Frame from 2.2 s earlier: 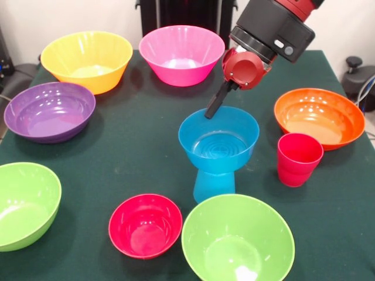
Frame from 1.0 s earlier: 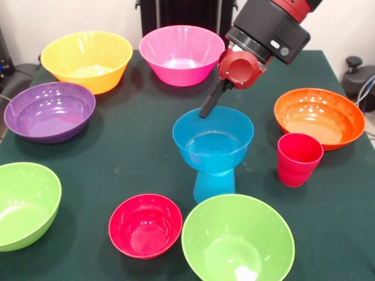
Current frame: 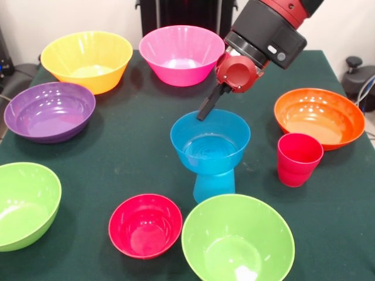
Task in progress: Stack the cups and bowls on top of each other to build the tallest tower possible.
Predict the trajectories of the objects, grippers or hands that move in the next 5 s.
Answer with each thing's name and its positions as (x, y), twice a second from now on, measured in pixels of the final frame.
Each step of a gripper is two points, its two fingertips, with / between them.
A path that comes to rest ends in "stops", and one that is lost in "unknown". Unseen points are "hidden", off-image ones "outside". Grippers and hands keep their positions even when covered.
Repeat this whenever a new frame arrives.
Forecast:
blue bowl: (210, 142) (208, 144) (205, 144) (196, 146) (187, 145) (182, 146) (190, 153) (200, 162) (207, 167) (209, 167) (211, 167)
gripper: (198, 116)/(198, 116) (196, 118)/(196, 118) (195, 119)/(195, 119) (191, 124)/(191, 124) (183, 123)/(183, 123) (174, 121)/(174, 121) (178, 127)/(178, 127) (186, 136)/(186, 136) (196, 139)/(196, 139) stops

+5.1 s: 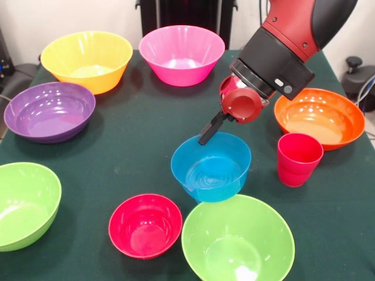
blue bowl: (211, 167) (214, 167) (213, 165) (219, 162) (224, 159) (216, 152) (207, 142) (207, 142) (203, 142) (201, 143) (200, 147)
gripper: (200, 139)/(200, 139) (203, 139)/(203, 139) (204, 138)/(204, 138) (207, 134)/(207, 134) (212, 131)/(212, 131) (205, 125)/(205, 125) (198, 115)/(198, 115) (199, 115)/(199, 115) (197, 117)/(197, 117) (195, 117)/(195, 117) (194, 121)/(194, 121)

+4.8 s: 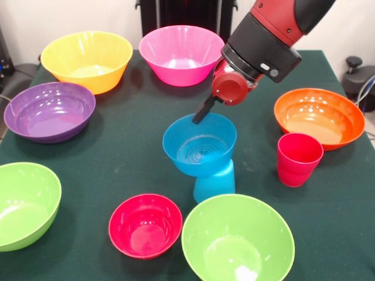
blue bowl: (200, 145) (201, 150) (204, 154) (202, 155) (202, 153) (203, 153) (203, 156) (204, 158) stops
gripper: (194, 118)/(194, 118) (195, 124)/(195, 124) (196, 129)/(196, 129) (200, 129)/(200, 129) (201, 128)/(201, 128) (201, 128)/(201, 128) (199, 129)/(199, 129) (198, 130)/(198, 130) (202, 130)/(202, 130) stops

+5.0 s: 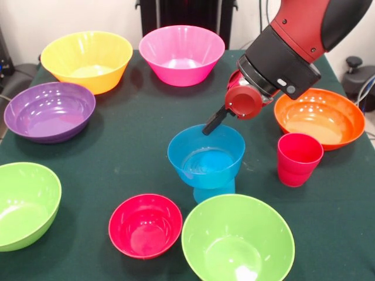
blue bowl: (206, 156) (210, 158) (214, 158) (217, 157) (219, 159) (221, 157) (234, 157) (230, 153) (221, 150) (212, 146) (202, 144)
gripper: (204, 129)/(204, 129) (204, 129)/(204, 129) (211, 130)/(211, 130) (220, 132)/(220, 132) (221, 133)/(221, 133) (222, 132)/(222, 132) (227, 129)/(227, 129) (227, 126)/(227, 126) (217, 123)/(217, 123) (209, 118)/(209, 118) (199, 117)/(199, 117)

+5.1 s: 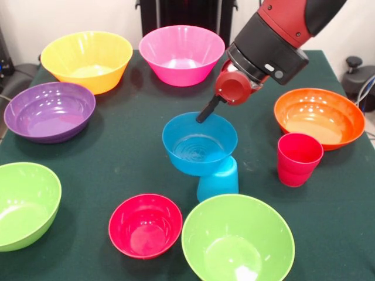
blue bowl: (200, 143) (195, 145) (200, 156) (209, 163) (216, 163) (226, 163) (227, 162) (221, 153) (216, 146) (214, 146) (213, 146)
gripper: (199, 117)/(199, 117) (194, 119)/(194, 119) (196, 127)/(196, 127) (207, 136)/(207, 136) (213, 135)/(213, 135) (219, 134)/(219, 134) (220, 133)/(220, 133) (216, 125)/(216, 125) (213, 119)/(213, 119) stops

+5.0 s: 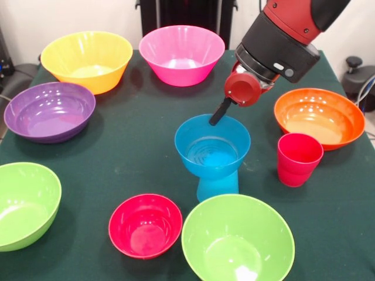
blue bowl: (213, 146) (212, 147) (211, 147) (211, 148) (211, 148) (216, 153) (217, 155) (219, 155) stops
gripper: (211, 120)/(211, 120) (210, 120)/(210, 120) (210, 121)/(210, 121) (210, 122)/(210, 122) (210, 122)/(210, 122) (214, 125)/(214, 125) (214, 127)/(214, 127) stops

